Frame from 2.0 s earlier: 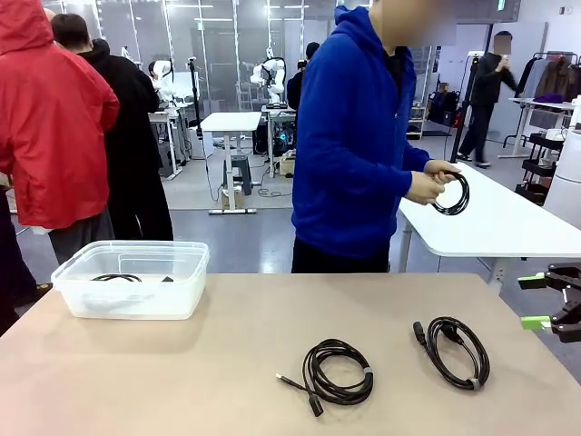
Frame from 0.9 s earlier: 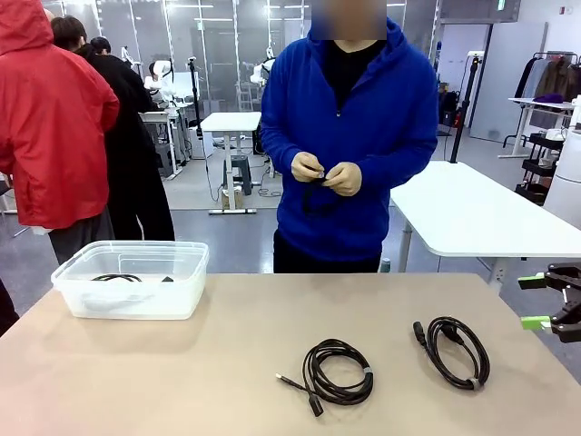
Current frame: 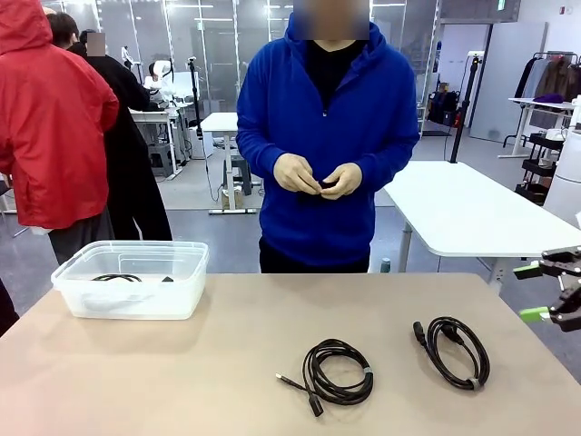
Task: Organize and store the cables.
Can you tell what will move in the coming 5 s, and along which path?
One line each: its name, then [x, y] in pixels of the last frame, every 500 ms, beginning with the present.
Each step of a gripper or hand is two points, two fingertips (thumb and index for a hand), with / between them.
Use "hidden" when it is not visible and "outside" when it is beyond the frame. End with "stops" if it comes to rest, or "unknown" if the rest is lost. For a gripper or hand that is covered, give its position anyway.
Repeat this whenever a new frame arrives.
black coiled power cord: [454, 353] [454, 353] [454, 353] [454, 353] [454, 353] [454, 353] [454, 353] [454, 353] [456, 354] [451, 318] [445, 272]
black coiled USB cable: [318, 196] [317, 198] [319, 200] [322, 201] [324, 202] [325, 203] [326, 203] [329, 202] [331, 200] stops
hand on the left: [315, 181]/[321, 190] [314, 181]/[320, 188] [318, 182]/[323, 188] [320, 185]/[325, 191] [322, 187]/[328, 193] [324, 187]/[330, 193] [326, 186]/[331, 193] [328, 185]/[333, 193] [330, 183]/[335, 190] stops
hand on the right: [324, 181]/[321, 191] [322, 182]/[320, 188] [326, 179]/[324, 185] [325, 185]/[327, 191] [326, 187]/[330, 192] [329, 186]/[331, 190] [332, 185]/[333, 191] [334, 187]/[334, 193] [336, 185]/[336, 191] [338, 182]/[337, 188] [340, 180]/[338, 185]
robot's right gripper: [516, 277]/[521, 315] [504, 291]/[522, 331] [490, 312]/[512, 349] [475, 336]/[497, 372] [464, 358]/[487, 393] [468, 373]/[489, 406] [473, 377]/[493, 409] [474, 390]/[479, 400] [473, 389]/[477, 397] [470, 353]/[473, 359] [463, 285]/[467, 289]

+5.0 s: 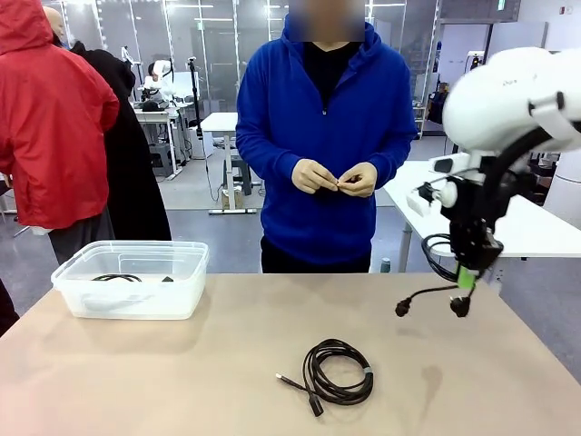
black coiled power cord: [445, 272] [378, 258] [305, 252] [267, 273] [261, 300] [263, 337] stops
black coiled USB cable: [334, 198] [338, 203] [347, 207] [379, 209] [417, 235] [451, 312] [446, 330] stops
hand on the left: [333, 180]/[338, 186] [329, 186]/[330, 193] [335, 188]/[332, 199] [372, 190]/[367, 203] [347, 225]/[345, 235] outside outside [267, 268]/[261, 275] [278, 269]/[274, 276] [280, 263]/[275, 270] [277, 252]/[274, 258]
hand on the right: [340, 180]/[338, 185] [345, 192]/[347, 203] [356, 206]/[361, 222] [377, 202]/[385, 221] [423, 227]/[432, 235] [445, 284]/[460, 295] [444, 299]/[468, 308] [389, 255]/[395, 262] [372, 240]/[375, 246] [372, 249]/[374, 256] [373, 266]/[376, 273]
robot's left gripper: outside outside outside outside outside outside outside outside [59, 285]/[70, 254] [183, 290]/[183, 255] [245, 325]/[243, 289]
robot's right gripper: [463, 285]/[467, 289] [392, 254]/[394, 257] [310, 251]/[311, 254] [263, 279]/[263, 283] [260, 319]/[260, 324] [266, 323]/[263, 339] [270, 312]/[266, 330] [289, 291]/[284, 309] [354, 261]/[357, 281] [453, 244]/[464, 270] [530, 245]/[545, 281]

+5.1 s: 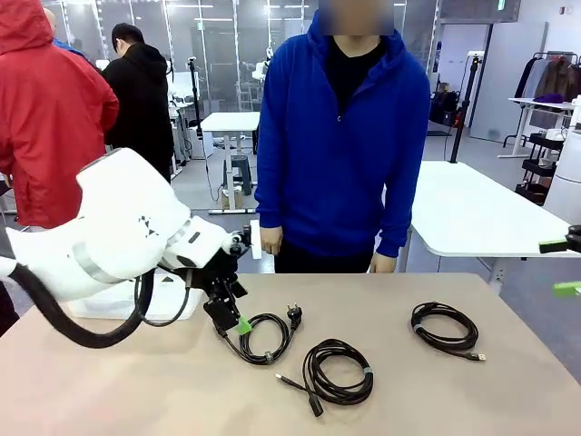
black coiled power cord: [263, 337] [263, 337] [263, 337] [263, 337] [263, 337] [263, 337] [264, 337] [266, 336] [284, 304] [283, 310] [251, 280]
hand on the left: [279, 249]/[275, 254] [273, 245]/[270, 252] outside outside outside outside outside outside [242, 254]/[238, 262] stops
hand on the right: [372, 268]/[376, 275] [362, 266]/[365, 272] [332, 259]/[334, 267] [325, 259]/[326, 268] [317, 260]/[319, 268] [327, 260]/[329, 268] [331, 260]/[333, 268] stops
robot's left gripper: [247, 328]/[245, 292] [255, 341]/[257, 305] [258, 356]/[261, 320] [261, 359]/[260, 324] [270, 366]/[265, 332] [273, 365]/[269, 346] [268, 357]/[266, 347] [272, 361]/[271, 355] [277, 306]/[279, 301] [277, 317]/[278, 312] [261, 297]/[263, 292]
robot's right gripper: [538, 250]/[552, 288] [566, 246]/[576, 290] outside outside stops

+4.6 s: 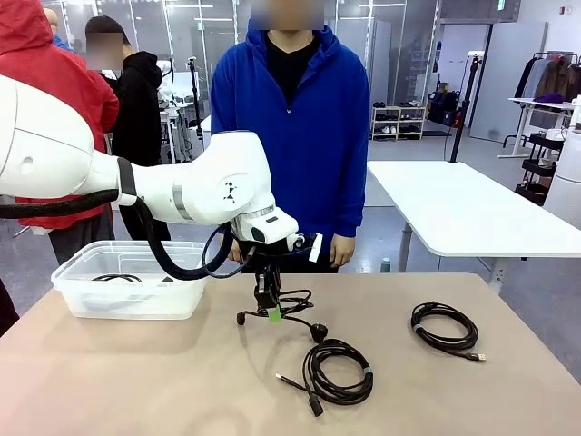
black coiled power cord: [282, 311] [243, 272] [182, 244] [147, 245] [133, 259] [132, 278] [130, 285] stops
robot's left gripper: [277, 317]/[278, 313] [245, 283]/[247, 278] [160, 241]/[164, 237] [110, 231]/[115, 227] [115, 260]/[119, 256] [121, 276]/[127, 265] [118, 273]/[129, 254] [117, 271]/[128, 251] [118, 272]/[128, 253] [118, 272]/[128, 253] [113, 265]/[124, 245]

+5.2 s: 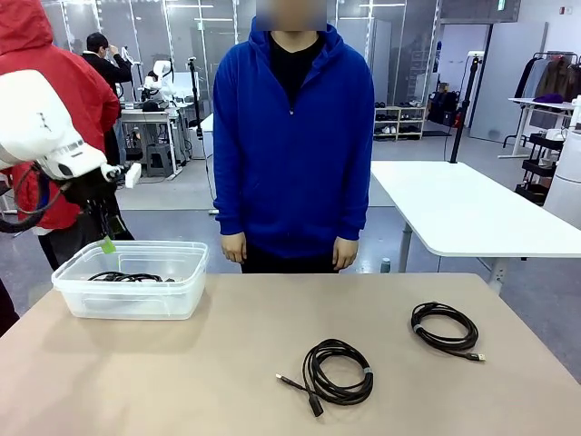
robot's left gripper: [109, 251]/[120, 231] [113, 222]/[107, 206] [168, 220]/[150, 206] [182, 231]/[165, 214] [215, 243]/[194, 225] [303, 286]/[263, 269] [345, 292]/[304, 273] [372, 326]/[322, 312] [378, 331]/[328, 318] [391, 339]/[340, 332] [396, 359]/[348, 359]

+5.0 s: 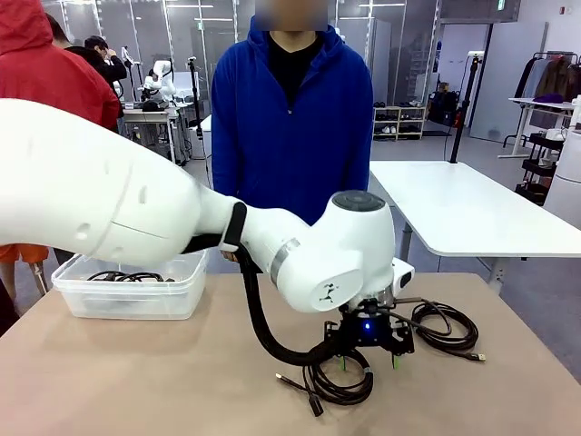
black coiled USB extension cable: [333, 374] [333, 374] [336, 373] [338, 361] [333, 331] [303, 268] [277, 246] [197, 224] [119, 224] [102, 233] [113, 238]
robot's left gripper: [396, 359]/[348, 359] [378, 370]/[362, 371] [375, 374]/[374, 374] [378, 375]/[371, 375] [380, 327]/[373, 326] [351, 276]/[343, 275] [353, 280]/[346, 279] [235, 219]/[230, 218] [135, 246]/[130, 244] [136, 243]/[132, 241] [143, 249]/[139, 248]

